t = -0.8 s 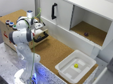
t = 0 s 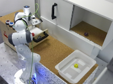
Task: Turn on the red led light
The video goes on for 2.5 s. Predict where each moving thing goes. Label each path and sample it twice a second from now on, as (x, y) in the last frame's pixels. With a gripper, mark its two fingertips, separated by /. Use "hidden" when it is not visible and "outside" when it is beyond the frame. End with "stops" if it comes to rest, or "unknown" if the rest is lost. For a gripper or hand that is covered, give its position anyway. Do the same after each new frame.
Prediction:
gripper: (32, 25)/(27, 28) (28, 20)/(22, 22) (21, 16)/(15, 19) (14, 14)/(8, 16) (11, 14)/(5, 16) (9, 15)/(5, 16)

